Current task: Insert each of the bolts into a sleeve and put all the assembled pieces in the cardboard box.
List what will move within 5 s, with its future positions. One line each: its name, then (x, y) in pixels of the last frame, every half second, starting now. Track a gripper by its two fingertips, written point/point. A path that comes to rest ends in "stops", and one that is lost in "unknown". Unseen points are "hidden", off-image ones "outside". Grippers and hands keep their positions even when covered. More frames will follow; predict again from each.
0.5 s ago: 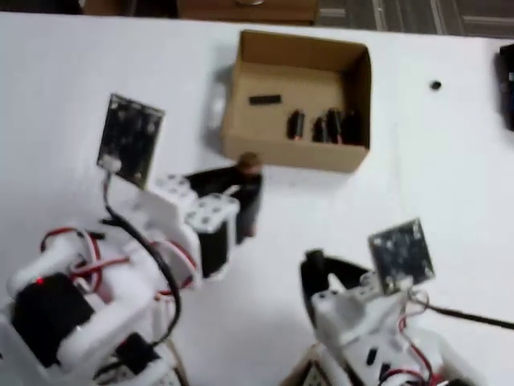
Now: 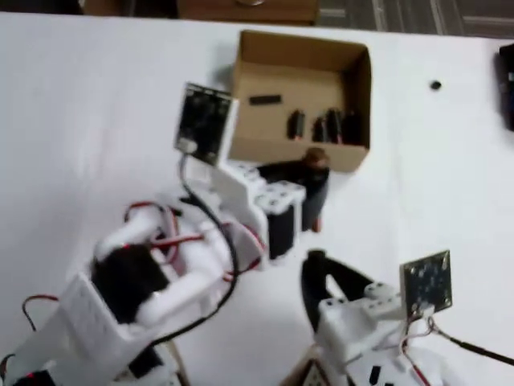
copper hex-head bolt: (316, 190) (317, 196) (318, 202) (323, 211) (335, 229) (331, 234) hidden hidden hidden hidden (275, 141)
black sleeve: (316, 195) (318, 201) (319, 207) (324, 217) (335, 235) (329, 238) hidden hidden hidden hidden hidden
left gripper: (311, 164)/(329, 173) (312, 173)/(330, 181) (313, 181)/(331, 189) (317, 192)/(336, 200) (315, 207)/(359, 225) (324, 204)/(384, 241) (298, 207)/(348, 244) (241, 222)/(274, 245) (184, 238)/(200, 246) (161, 244)/(169, 248) (161, 244)/(169, 248)
right gripper: (310, 254)/(323, 254) (311, 248)/(325, 247) (313, 243)/(326, 241) (316, 236)/(335, 228) (324, 234)/(349, 222) (319, 231)/(345, 219) (310, 208)/(332, 198) (304, 174)/(323, 167) (298, 140)/(314, 136) (294, 130)/(310, 127) (286, 133)/(312, 131)

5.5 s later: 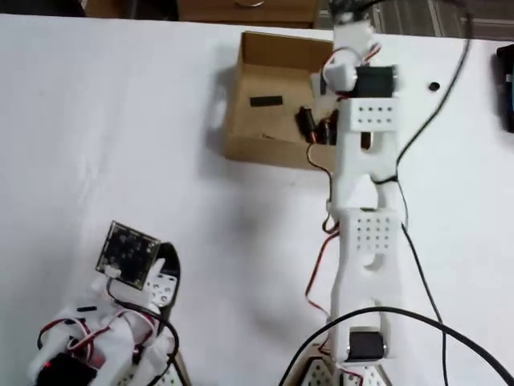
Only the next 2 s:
left gripper: (165, 245)/(173, 249) (164, 247)/(172, 251) (163, 249)/(172, 253) (163, 253)/(171, 257) (163, 262)/(171, 265)
right gripper: (324, 113)/(340, 111) (329, 161)/(343, 158) (334, 209)/(345, 204) (336, 250)/(346, 245) (329, 267)/(339, 263)

